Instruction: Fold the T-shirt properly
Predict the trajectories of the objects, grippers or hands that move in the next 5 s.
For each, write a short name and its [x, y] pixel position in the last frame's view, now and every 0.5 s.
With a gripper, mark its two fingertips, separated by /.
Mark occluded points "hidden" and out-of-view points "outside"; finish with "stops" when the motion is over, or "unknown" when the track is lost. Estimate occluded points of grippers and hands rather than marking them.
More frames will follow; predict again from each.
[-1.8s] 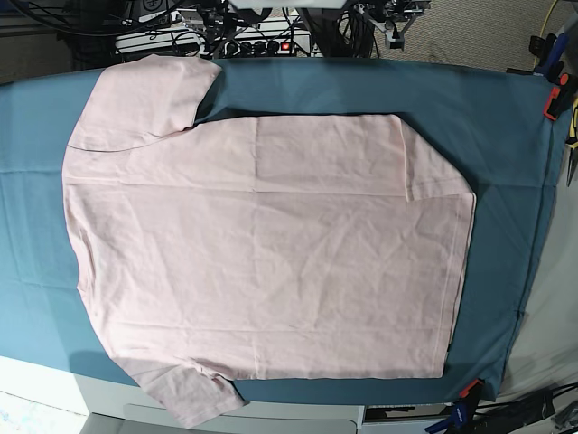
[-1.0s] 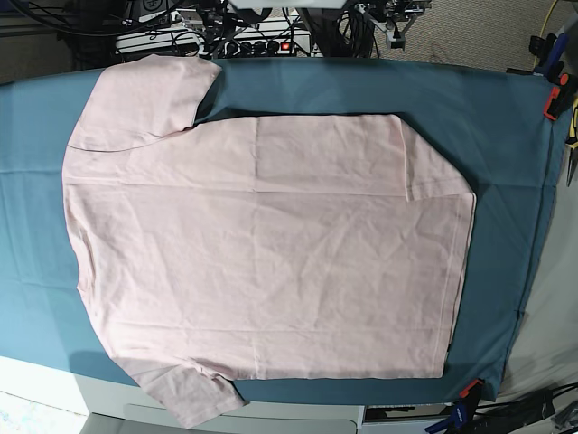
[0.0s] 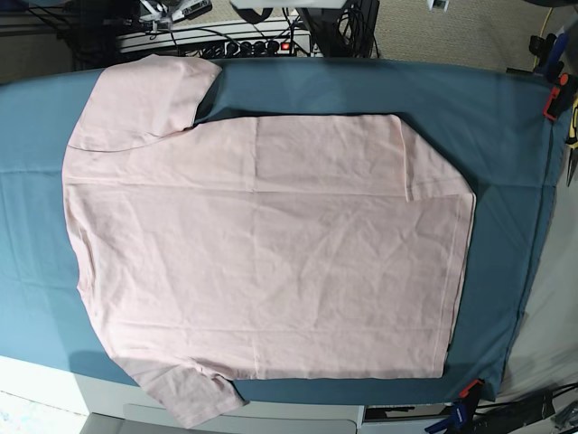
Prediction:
robot's left gripper: outside [456, 1]/outside [449, 35]/[443, 31] [450, 49]/[444, 45] [449, 47]/[431, 33] [449, 47]/[431, 34] [450, 51]/[431, 37] [453, 61]/[435, 47] [479, 121]/[459, 107] [423, 163]/[405, 147] [408, 176]/[389, 164]
robot's right gripper: outside [105, 10]/[99, 11] [64, 89]/[58, 90] [111, 88]/[108, 86] [107, 82]/[97, 76] [90, 92]/[81, 84] [116, 96]/[107, 88] [124, 87]/[123, 87] stops

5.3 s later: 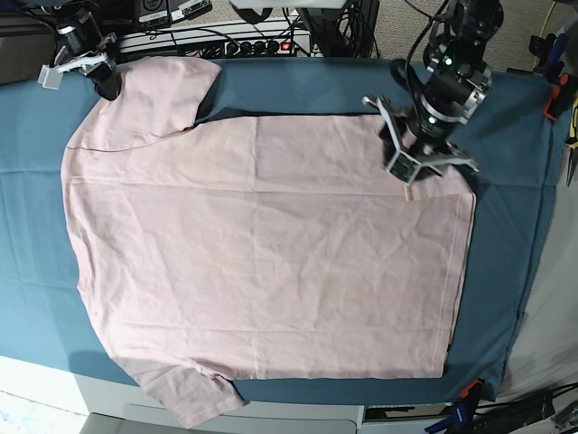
pale pink T-shirt: [253, 238] [253, 238] [253, 238] [254, 238] [255, 239] [254, 243] [253, 249] [251, 257] [252, 268] [255, 280] [256, 290]
robot's left gripper: [410, 184]/[390, 172] [402, 184]/[386, 171] [410, 189]/[397, 177] [425, 182]/[420, 178] [426, 177]/[425, 176] [447, 204]/[445, 203] [470, 219]/[468, 219] [473, 234]/[471, 234] [477, 239]/[475, 239] [481, 258]/[479, 258] [466, 268]/[464, 268]
robot's right gripper: [125, 87]/[124, 86] [125, 87]/[124, 86] [125, 87]/[124, 86] [125, 87]/[124, 86] [132, 87]/[131, 86] [126, 98]/[125, 98] [122, 115]/[121, 115] [114, 150]/[113, 150] [138, 197]/[137, 197] [136, 241]/[134, 241] [122, 267]/[121, 267]

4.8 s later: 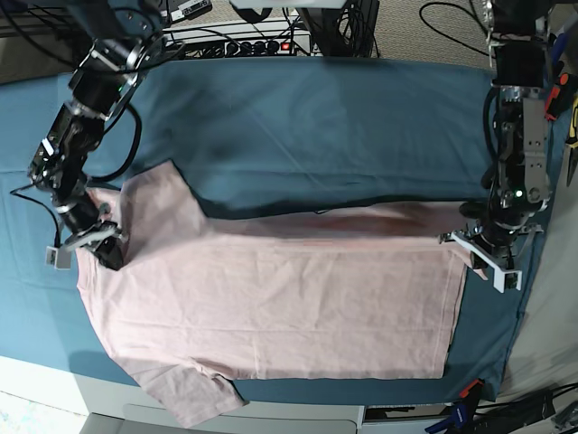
robot's left gripper: [480, 269]/[478, 269] [460, 274]/[459, 275] [454, 285]/[453, 285] [462, 287]/[460, 288] [462, 290]/[460, 290] [477, 288]/[446, 289] [487, 267]/[458, 263] [435, 221]/[409, 209] [427, 213]/[401, 201] stops
robot's right gripper: [124, 261]/[123, 261] [118, 265]/[117, 265] [116, 265]/[115, 265] [107, 256]/[106, 255] [99, 246]/[98, 245] [104, 250]/[89, 239] [54, 244]/[46, 230] [89, 189]/[84, 179] [90, 191]/[89, 181] [116, 211]/[111, 200] [115, 213]/[113, 209]

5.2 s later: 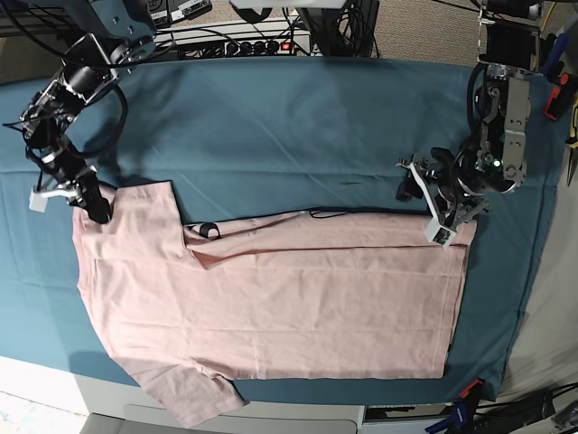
robot's left gripper: [427, 213]/[401, 201] [426, 203]/[400, 190] [426, 202]/[400, 189] [426, 201]/[400, 188] [426, 201]/[400, 188] [426, 201]/[400, 188] [426, 201]/[400, 188] [426, 201]/[400, 188] [426, 201]/[400, 188] [426, 197]/[400, 184] [424, 196]/[398, 183]
robot's right gripper: [115, 217]/[115, 217] [101, 263]/[101, 263] [123, 249]/[118, 241] [101, 206]/[99, 196] [116, 209]/[111, 200] [114, 210]/[113, 210] [109, 252]/[108, 251] [127, 288]/[126, 288] [111, 313]/[110, 312] [115, 316]/[95, 301] [61, 237]/[52, 218]

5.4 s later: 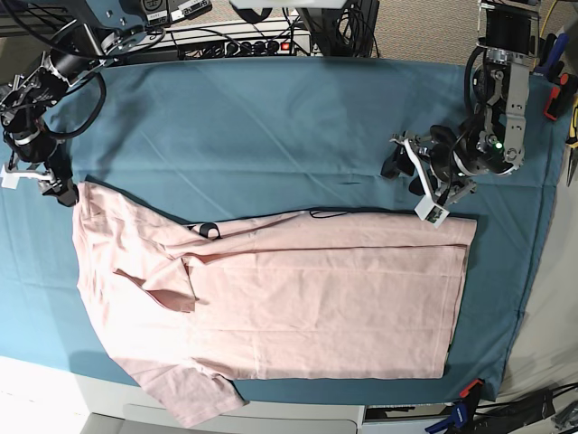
pale pink T-shirt: [258, 295] [258, 295] [258, 295] [258, 295] [260, 293] [263, 289] [266, 286] [261, 270] [253, 238] [257, 211] [259, 203]
robot's left gripper: [410, 190]/[386, 176] [410, 190]/[385, 176] [410, 191]/[385, 177] [466, 246]/[438, 243] [493, 234]/[472, 243] [465, 234]/[452, 240] [483, 234]/[481, 234] [474, 205]/[473, 206] [467, 160]/[465, 160] [478, 129]/[477, 129] [472, 112]/[471, 112]
robot's right gripper: [83, 199]/[75, 180] [95, 209]/[91, 189] [101, 196]/[100, 193] [101, 198]/[101, 197] [101, 198]/[101, 197] [101, 198]/[101, 197] [94, 190]/[93, 189] [79, 168]/[78, 167] [51, 134]/[51, 133] [54, 109]/[53, 108] [54, 108]/[53, 107]

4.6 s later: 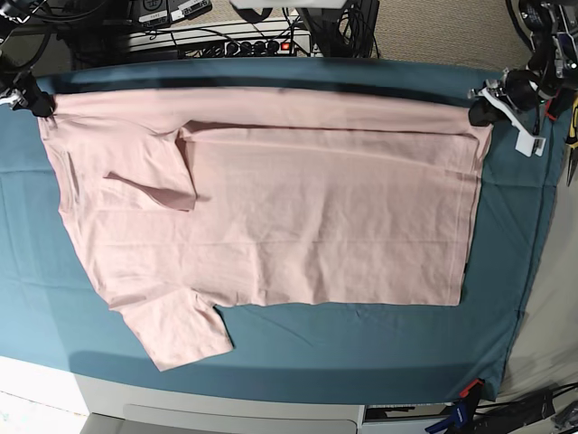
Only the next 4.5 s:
robot's left gripper: [482, 126]/[480, 126] [472, 111]/[471, 111] [471, 106]/[470, 106] [477, 107]/[476, 107] [487, 105]/[470, 105] [506, 115]/[487, 111] [534, 202]/[512, 196] [508, 278]/[491, 279] [495, 295]/[481, 302] [490, 285]/[476, 291]
robot's right gripper: [54, 107]/[54, 106] [55, 108]/[55, 106] [60, 98]/[59, 97] [60, 98]/[60, 97] [61, 102]/[57, 96] [15, 114]/[11, 107] outside [66, 280]/[53, 276] [94, 289]/[81, 285] [85, 271]/[69, 268]

